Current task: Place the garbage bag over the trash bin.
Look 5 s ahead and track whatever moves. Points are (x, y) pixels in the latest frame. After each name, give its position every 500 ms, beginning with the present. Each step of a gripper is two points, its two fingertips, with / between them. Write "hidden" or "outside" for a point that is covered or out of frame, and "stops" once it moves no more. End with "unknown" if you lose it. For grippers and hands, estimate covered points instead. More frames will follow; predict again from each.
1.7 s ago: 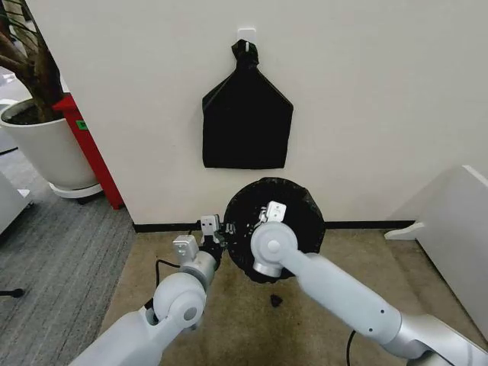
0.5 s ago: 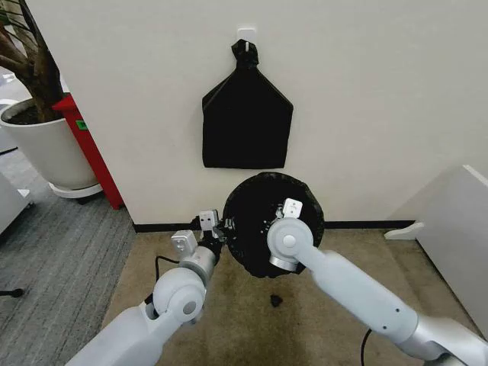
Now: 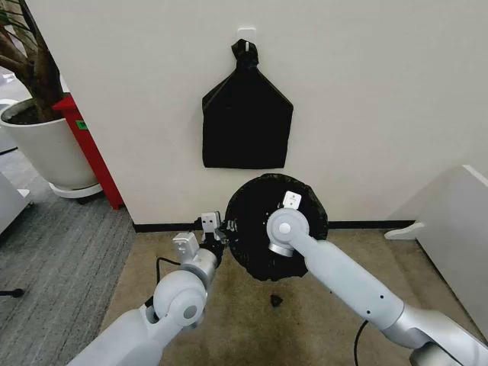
black garbage bag: (277, 227) (278, 228) (277, 227) (276, 224) (276, 222) (278, 222) (272, 222) (261, 220) (250, 217) (248, 218) (255, 221)
white trash bin: (277, 228) (278, 229) (277, 228) (276, 225) (276, 223) (278, 223) (272, 223) (262, 222) (251, 219) (250, 224) (258, 230)
robot's left gripper: (235, 213)/(235, 213) (236, 214)/(236, 213) (237, 212)/(237, 212) (234, 210)/(234, 210) (234, 209)/(234, 209) (235, 209)/(235, 209) (232, 211)/(232, 211) (215, 218)/(215, 218) (204, 211)/(204, 211) (214, 233)/(214, 232) (220, 236)/(220, 236)
robot's right gripper: (274, 220)/(274, 220) (266, 217)/(266, 217) (255, 218)/(255, 218) (259, 223)/(259, 223) (264, 219)/(264, 219) (281, 218)/(281, 217) (258, 213)/(257, 213) (247, 198)/(247, 198) (308, 218)/(299, 217) (298, 255)/(289, 236) (297, 275)/(285, 258)

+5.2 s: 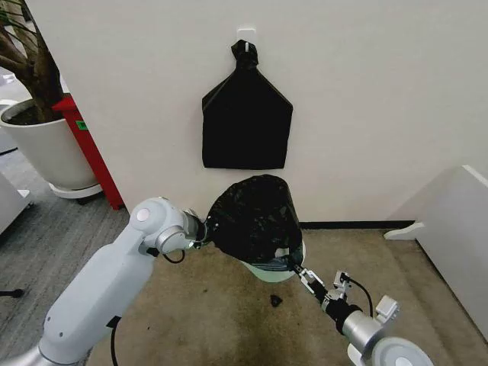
black garbage bag: (257, 221) (261, 220) (248, 211) (252, 219) (265, 238) (268, 237) (271, 236) (268, 235) (262, 243) (262, 271) (261, 270)
white trash bin: (260, 230) (267, 226) (252, 213) (254, 220) (266, 239) (271, 239) (275, 237) (271, 236) (262, 243) (262, 270) (261, 269)
robot's left gripper: (220, 235)/(220, 235) (228, 232)/(228, 232) (218, 215)/(218, 215) (223, 204)/(223, 204) (235, 207)/(235, 207) (238, 204)/(239, 205) (241, 203)/(241, 203) (235, 211)/(236, 211) (233, 240)/(233, 240) (226, 261)/(226, 261) (228, 259)/(228, 259)
robot's right gripper: (302, 279)/(290, 262) (304, 282)/(291, 265) (300, 272)/(286, 257) (360, 199)/(347, 185) (344, 203)/(326, 194) (337, 213)/(319, 203) (334, 212)/(318, 201) (344, 203)/(333, 187) (363, 205)/(359, 185) (357, 214)/(350, 196) (347, 214)/(339, 196)

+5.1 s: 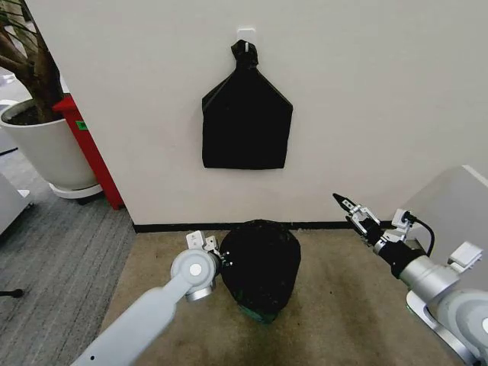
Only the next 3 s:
robot's left gripper: (226, 259)/(226, 259) (225, 263)/(225, 263) (223, 262)/(232, 259) (208, 258)/(233, 250) (164, 169)/(191, 176) (113, 239)/(145, 246) (80, 261)/(122, 264)
robot's right gripper: (345, 214)/(337, 196) (343, 215)/(333, 197) (340, 213)/(331, 196) (343, 210)/(333, 193) (349, 231)/(324, 226) (357, 256)/(321, 253) (369, 266)/(329, 265)

